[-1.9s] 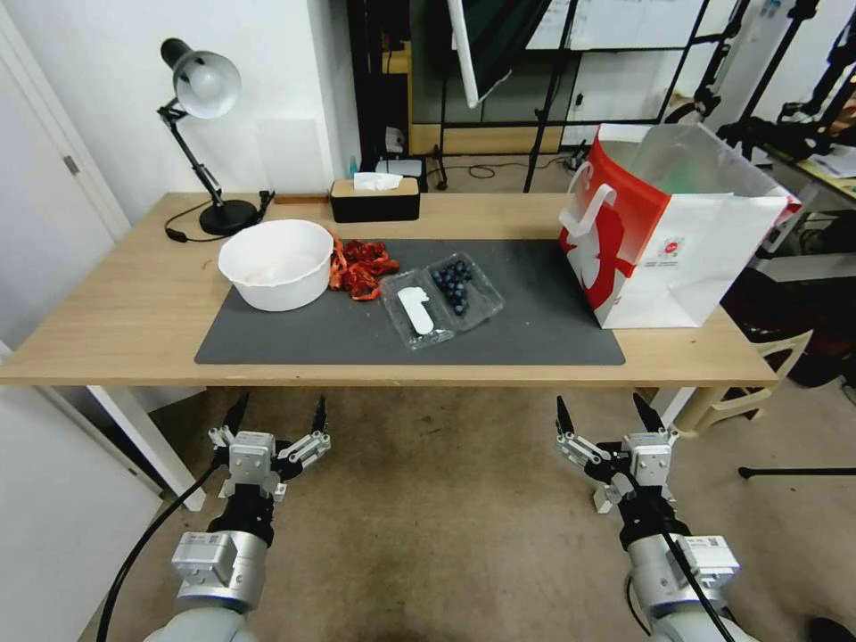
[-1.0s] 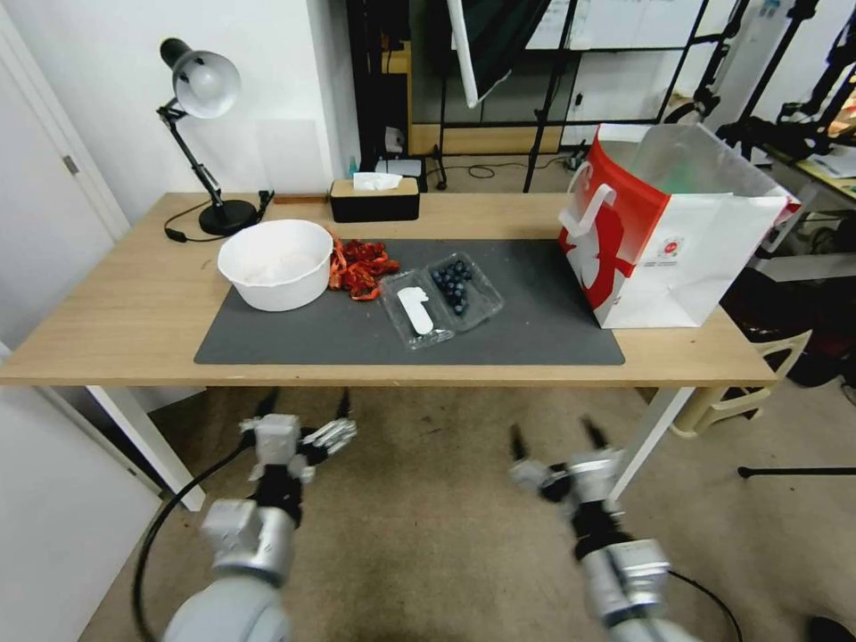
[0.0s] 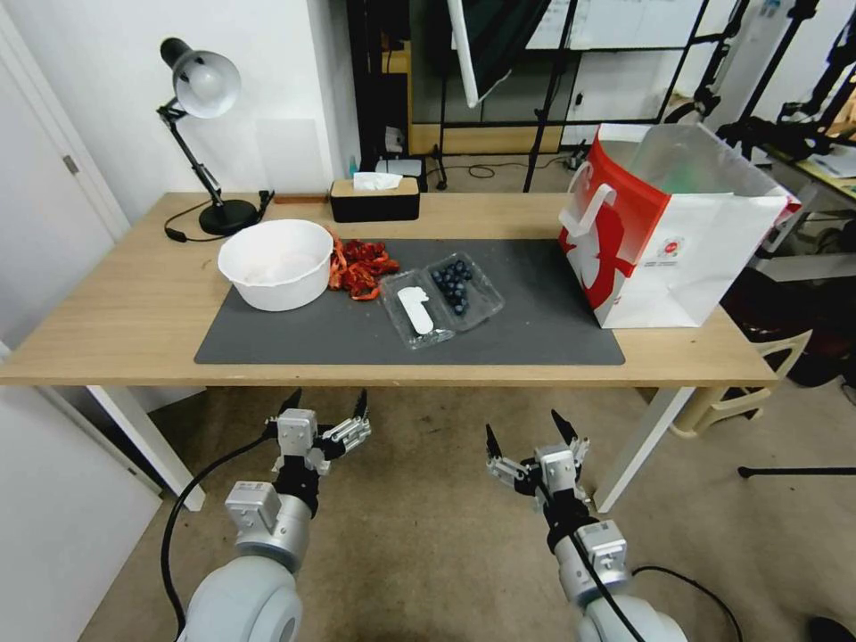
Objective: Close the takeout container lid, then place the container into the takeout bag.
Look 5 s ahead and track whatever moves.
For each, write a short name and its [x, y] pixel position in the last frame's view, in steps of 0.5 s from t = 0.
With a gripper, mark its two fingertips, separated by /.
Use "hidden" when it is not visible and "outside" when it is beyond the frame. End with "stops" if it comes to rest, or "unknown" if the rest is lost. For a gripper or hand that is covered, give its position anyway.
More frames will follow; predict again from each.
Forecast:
clear plastic blueberry container: [441, 300] [441, 300] [441, 300] [441, 300] [441, 300] [441, 299] [440, 298] [433, 297] [425, 298] stops
robot's left gripper: [304, 389]/[366, 388] [297, 394]/[358, 393] [292, 398]/[351, 396] [284, 402]/[344, 399] [284, 403]/[343, 401] [284, 404]/[344, 401] [282, 405]/[342, 402] [277, 407]/[338, 403] [270, 410]/[331, 405] stops
robot's right gripper: [550, 420]/[487, 435] [532, 361]/[477, 367] [500, 340]/[461, 326] [475, 339]/[439, 314] [456, 338]/[419, 312] [450, 336]/[413, 310] [448, 322]/[410, 298] [437, 316]/[395, 297] [414, 323]/[371, 305] [412, 332]/[370, 314] [417, 337]/[372, 320]

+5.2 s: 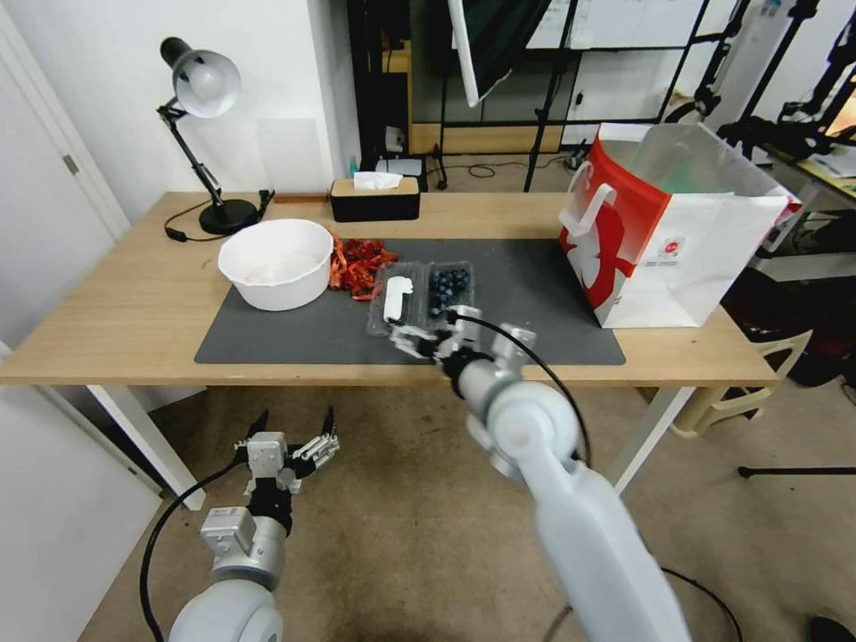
robot's left gripper: [269, 412]/[331, 407] [276, 410]/[337, 406] [286, 409]/[346, 406] [300, 397]/[350, 377] [354, 361]/[375, 316] [379, 332]/[401, 289] [396, 337]/[420, 294] [405, 341]/[431, 299] [408, 341]/[433, 300] [400, 338]/[424, 296] [400, 322]/[421, 280]
robot's right gripper: [441, 329]/[393, 319] [542, 343]/[483, 349] [562, 385]/[499, 391] [561, 390]/[498, 394] [550, 388]/[488, 395] [546, 399]/[485, 406] [548, 402]/[487, 408] [551, 403]/[490, 408] [552, 406]/[491, 412] [549, 410]/[488, 415] [548, 413]/[488, 418]

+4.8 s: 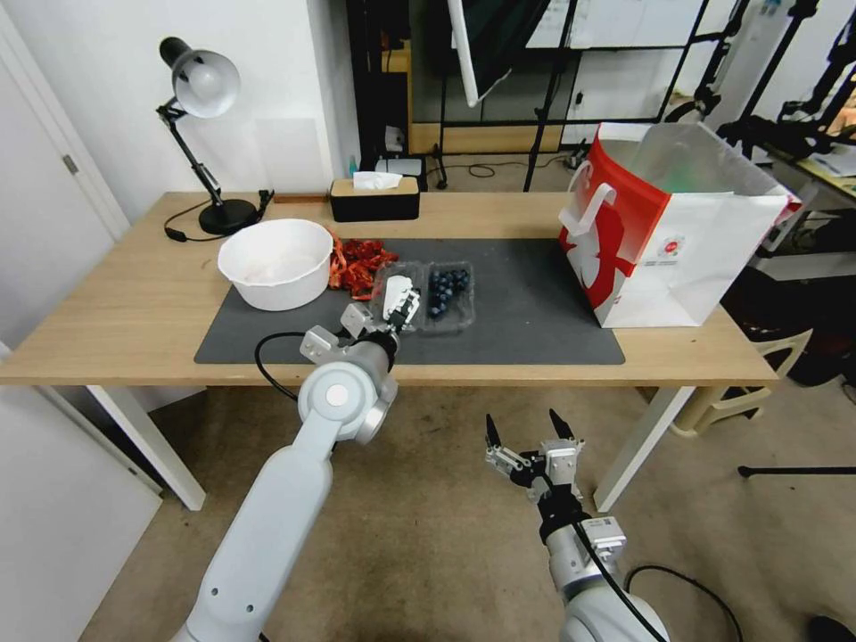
clear plastic blueberry container: [421, 298] [425, 288] [434, 288] [443, 288] [452, 288] stops
robot's left gripper: [398, 332]/[420, 289] [403, 307]/[425, 268] [423, 287]/[444, 248] [461, 294]/[487, 258] [467, 300]/[481, 287] [467, 301]/[467, 301] [464, 304]/[464, 303] stops
robot's right gripper: [549, 412]/[488, 417] [546, 417]/[486, 422] [547, 417]/[486, 424] [544, 418]/[483, 424] [554, 398]/[491, 405] [609, 342]/[547, 339] [588, 315]/[548, 293] [546, 303]/[513, 277] [515, 299]/[481, 274] [483, 301]/[446, 280] [474, 303]/[437, 283]

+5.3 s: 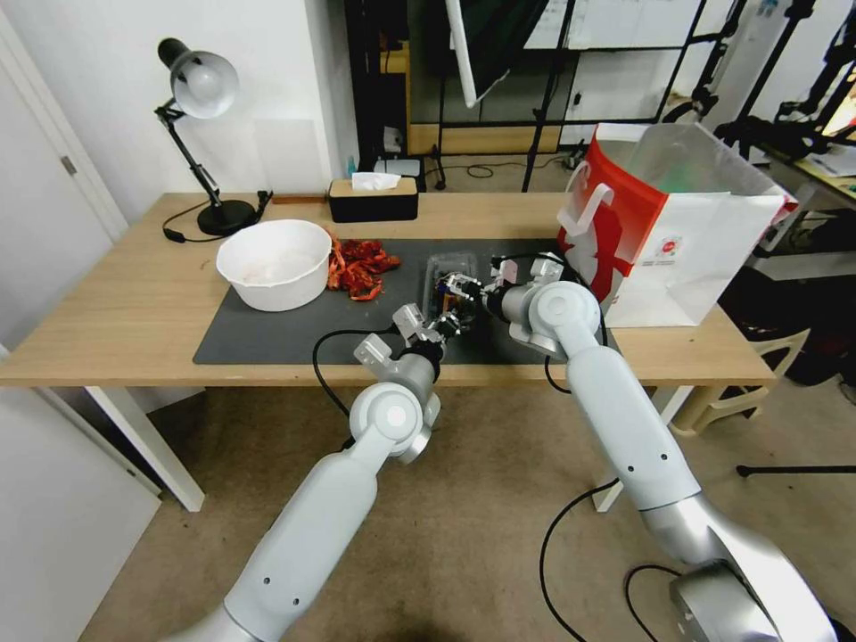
clear plastic blueberry container: [451, 292] [451, 294] [452, 295] [454, 295] [472, 290] [495, 246] [580, 174] [705, 99] [704, 143] hidden hidden
robot's left gripper: [459, 305]/[459, 305] [456, 305]/[456, 305] [451, 304]/[452, 304] [401, 303]/[401, 303] [358, 335]/[370, 333] [289, 368]/[337, 365] [273, 397]/[332, 393] [271, 399]/[329, 395] [274, 396]/[331, 391] stops
robot's right gripper: [471, 304]/[441, 286] [463, 303]/[453, 297] [462, 299]/[462, 299] [462, 294]/[462, 293] [480, 287]/[480, 287] [498, 246]/[498, 246] [577, 133]/[577, 133] [723, 62]/[723, 62] [721, 142]/[720, 141] [712, 171]/[691, 154] [729, 148]/[684, 117]

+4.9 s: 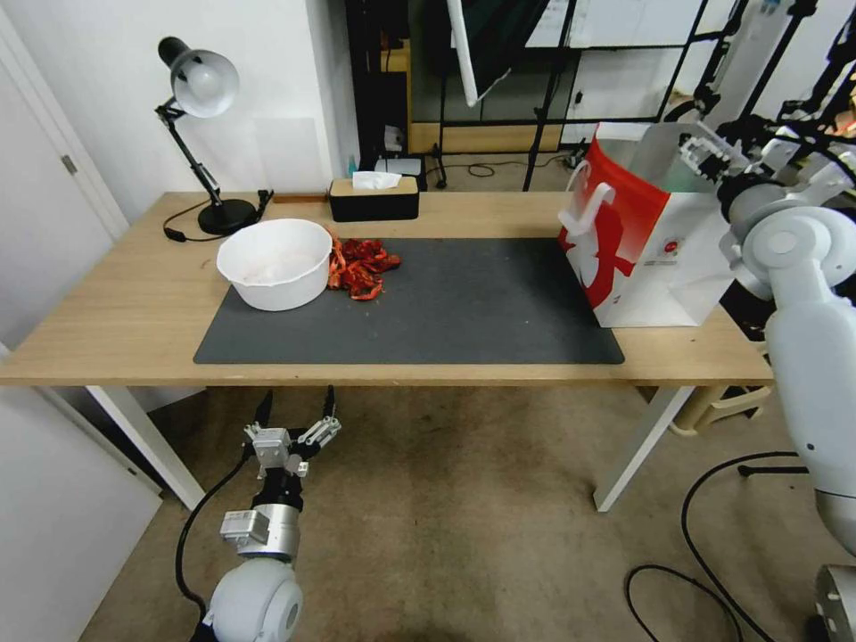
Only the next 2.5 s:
robot's right gripper: [730, 156]/[689, 125] [667, 140]/[611, 132] [608, 273]/[550, 283] [620, 353]/[558, 357] [604, 393]/[546, 392] [603, 392]/[545, 391]

